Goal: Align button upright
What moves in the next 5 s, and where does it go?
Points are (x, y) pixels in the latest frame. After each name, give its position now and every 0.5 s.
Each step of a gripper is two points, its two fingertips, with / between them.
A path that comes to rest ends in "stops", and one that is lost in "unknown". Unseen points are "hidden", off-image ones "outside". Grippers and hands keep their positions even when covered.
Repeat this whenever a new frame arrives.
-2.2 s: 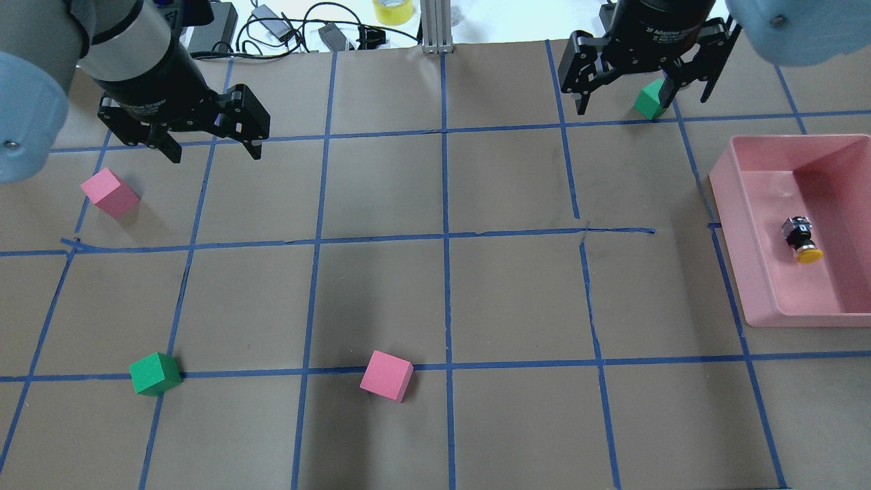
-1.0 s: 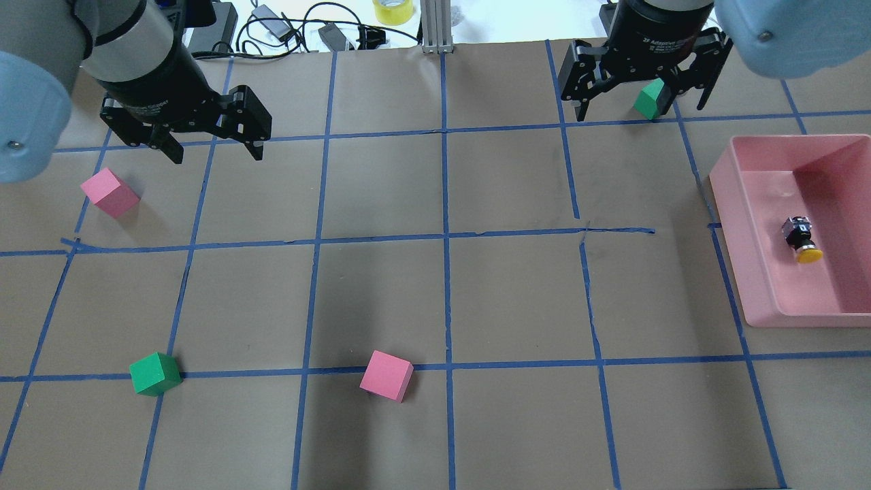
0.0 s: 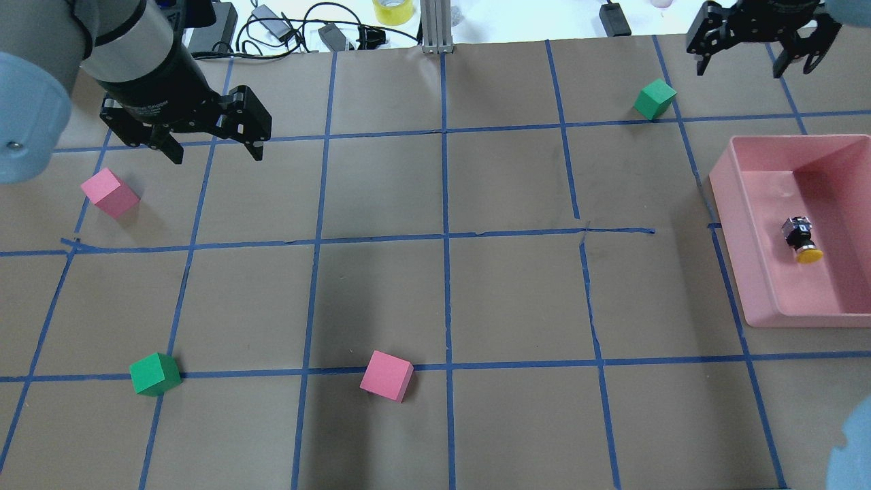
robot's right gripper: (702, 71)/(773, 73) (765, 126)/(829, 127) (786, 183)/(843, 185) (780, 207)/(835, 210) (779, 214)/(834, 218) (777, 222)/(831, 225) (777, 227)/(831, 230) (774, 228)/(827, 231) (775, 229)/(823, 232) (778, 230)/(812, 232) (781, 231)/(807, 232)

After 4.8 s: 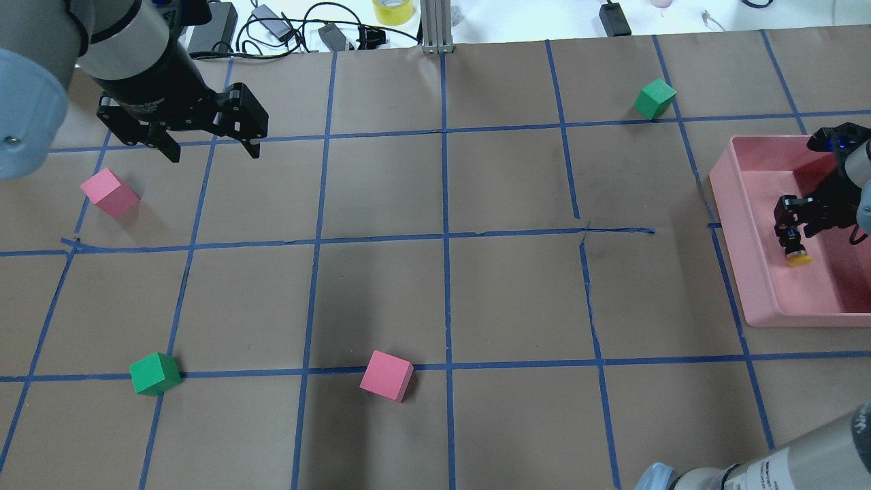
yellow-capped black push button: (792, 244) (791, 245) (800, 247) (815, 249) stops
robot's right gripper: (780, 231)/(808, 232) (788, 232)/(800, 232) (797, 230)/(798, 230) (798, 228)/(798, 228) (786, 228)/(811, 229) (777, 224)/(814, 227) (767, 222)/(802, 225) (765, 222)/(801, 225) (770, 217)/(808, 220) (774, 208)/(812, 210) (757, 204)/(792, 208)

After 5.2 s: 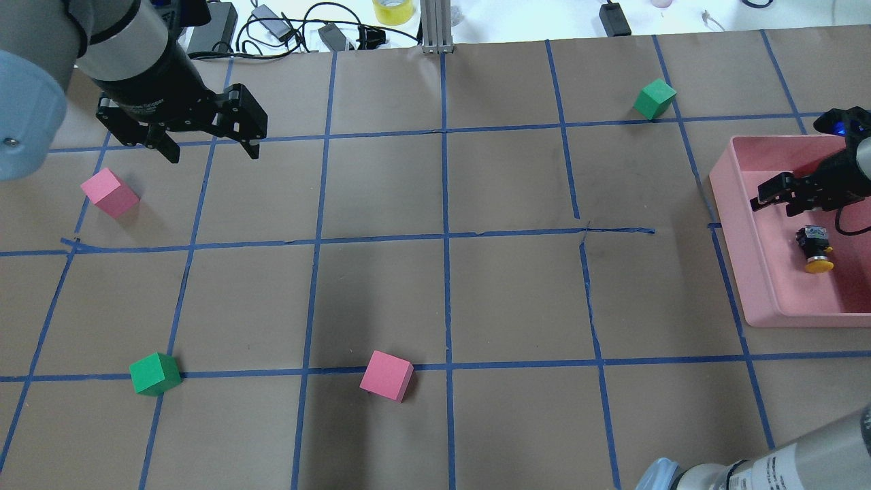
robot's right gripper: (754, 205)/(788, 210) (754, 211)/(789, 218) (756, 213)/(792, 219) (788, 214)/(828, 218) (802, 217)/(846, 222) (804, 216)/(849, 217) (797, 221)/(840, 220) (796, 227)/(840, 226) (795, 227)/(838, 226) (792, 228)/(835, 227) (794, 231)/(831, 231)

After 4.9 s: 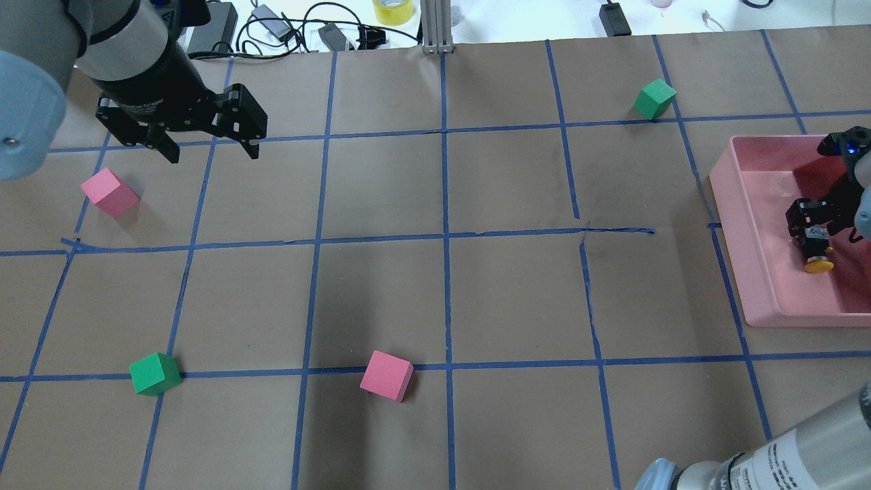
yellow-capped black push button: (815, 249) (818, 249) (825, 243) (840, 226) (847, 183) (769, 149) (658, 141) (558, 164) (474, 189) (447, 202) (441, 208)
robot's right gripper: (794, 231)/(832, 230) (802, 232)/(825, 232) (805, 229)/(828, 229) (821, 208)/(846, 207) (826, 165)/(852, 162) (756, 120)/(781, 114) (636, 124)/(660, 120) (523, 150)/(545, 149) (460, 171)/(481, 170) (435, 184)/(456, 183) (432, 191)/(452, 190)

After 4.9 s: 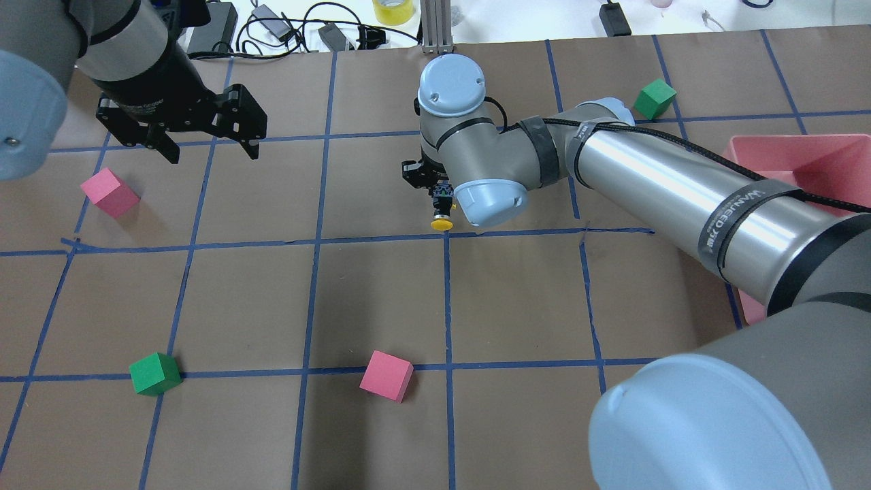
yellow-capped black push button: (442, 207) (435, 214) (436, 224) (437, 228) stops
robot's left gripper: (179, 157)/(253, 153) (179, 158)/(253, 153) (180, 158)/(253, 153) (180, 158)/(253, 153) (180, 158)/(254, 153) (185, 169)/(258, 165) (215, 190)/(281, 185) (270, 217)/(331, 209) (310, 234)/(365, 226) (351, 255)/(403, 248) (380, 268)/(429, 261)
robot's right gripper: (432, 190)/(453, 189) (425, 197)/(445, 197) (426, 208)/(446, 207) (428, 211)/(447, 211) (426, 217)/(450, 217) (413, 197)/(462, 196) (501, 139)/(558, 135) (592, 116)/(664, 111) (604, 122)/(680, 117) (604, 128)/(679, 124) (604, 131)/(679, 127)

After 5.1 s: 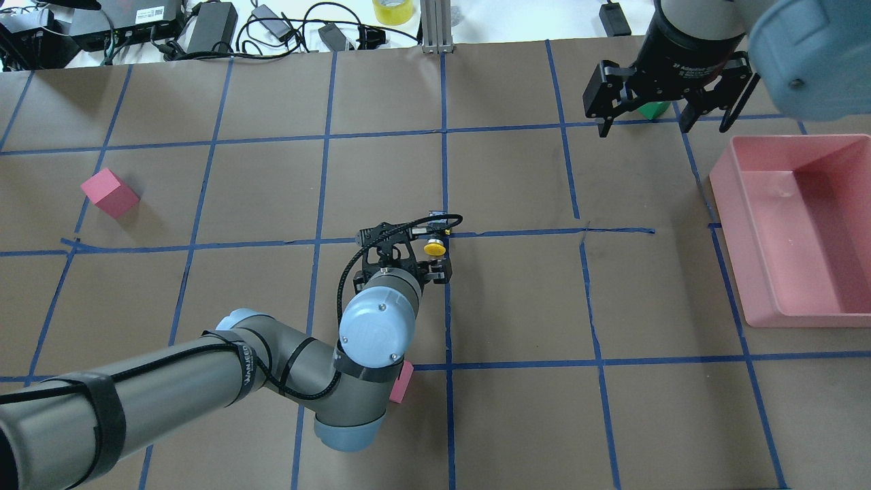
yellow-capped black push button: (437, 234) (437, 234) (437, 234) (437, 234) (437, 234) (437, 233) hidden hidden hidden hidden (434, 197)
robot's left gripper: (383, 268)/(432, 260) (413, 257)/(460, 252) (417, 247)/(465, 246) (412, 249)/(458, 249) (412, 246)/(454, 246) (420, 243)/(441, 243) (419, 218)/(441, 218) (402, 198)/(424, 198) (404, 188)/(426, 184) (410, 201)/(430, 191) (431, 208)/(446, 191)

